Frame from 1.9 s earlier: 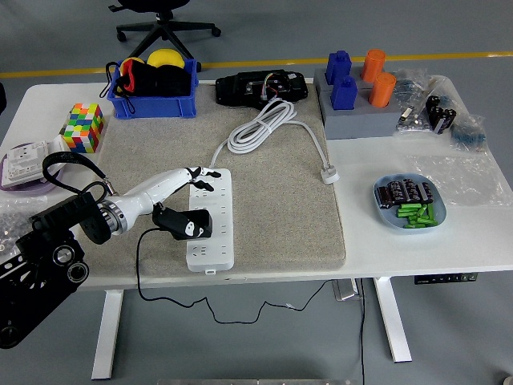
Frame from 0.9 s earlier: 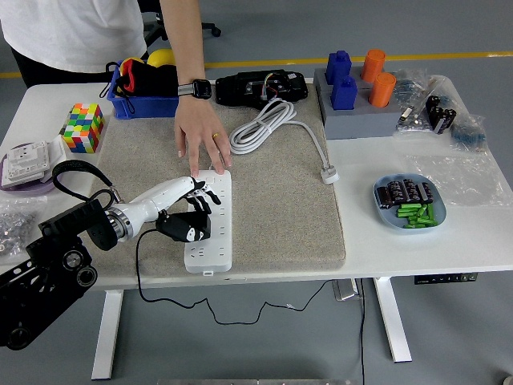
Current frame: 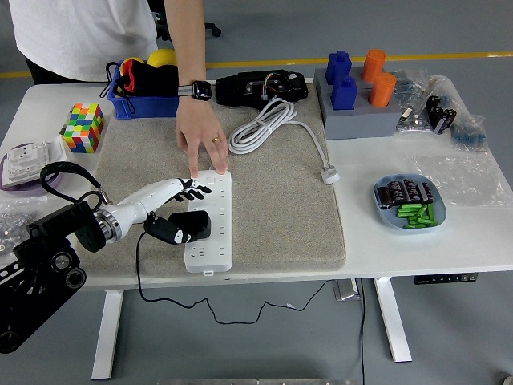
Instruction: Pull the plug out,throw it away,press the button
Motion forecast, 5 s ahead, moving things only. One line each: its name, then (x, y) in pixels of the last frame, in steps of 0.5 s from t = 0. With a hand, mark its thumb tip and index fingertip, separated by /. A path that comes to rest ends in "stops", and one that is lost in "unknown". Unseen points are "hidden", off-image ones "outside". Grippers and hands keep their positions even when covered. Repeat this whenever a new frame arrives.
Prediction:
black power adapter plug: (190, 225) (191, 225) (195, 221) (190, 204) (164, 179) (149, 192) (141, 195) (141, 195) (141, 195) hidden hidden
white and black robot hand: (196, 238)/(211, 192) (196, 241)/(208, 210) (203, 235)/(210, 205) (199, 216)/(201, 187) (176, 189)/(174, 162) (162, 199)/(159, 173) (162, 198)/(159, 148) (198, 193)/(204, 158) (205, 179)/(216, 171) (204, 180)/(217, 179) (199, 180)/(213, 180)
human hand with watch on the right: (187, 154)/(194, 177) (187, 153)/(194, 177) (184, 150)/(194, 176) (183, 148)/(194, 175) (184, 148)/(195, 177) (197, 146)/(215, 156) (189, 170)/(235, 184) (194, 168)/(235, 184) stops
human hand on the left: outside outside outside outside (6, 38)/(3, 49) outside (68, 34)/(72, 42) (83, 31)/(84, 38) stops

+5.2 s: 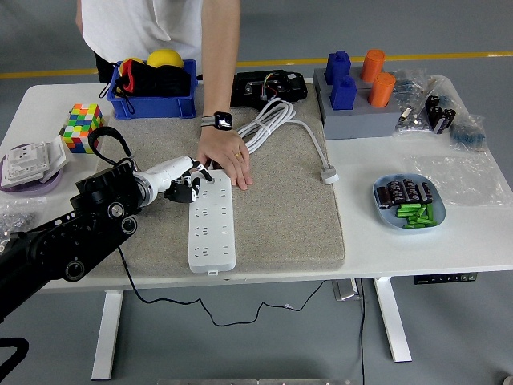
white and black robot hand: (197, 180)/(212, 180) (197, 168)/(211, 168) (173, 149)/(181, 127) (131, 132)/(108, 103) (97, 123)/(71, 100) (84, 118)/(59, 95) (80, 115)/(54, 93) (81, 116)/(57, 95) (81, 117)/(59, 94) (83, 118)/(63, 96) (85, 117)/(65, 94)
human hand with watch on the right: (196, 168)/(234, 184) (196, 168)/(235, 184) (188, 109)/(218, 116) (75, 13)/(87, 18) outside outside outside outside outside outside outside

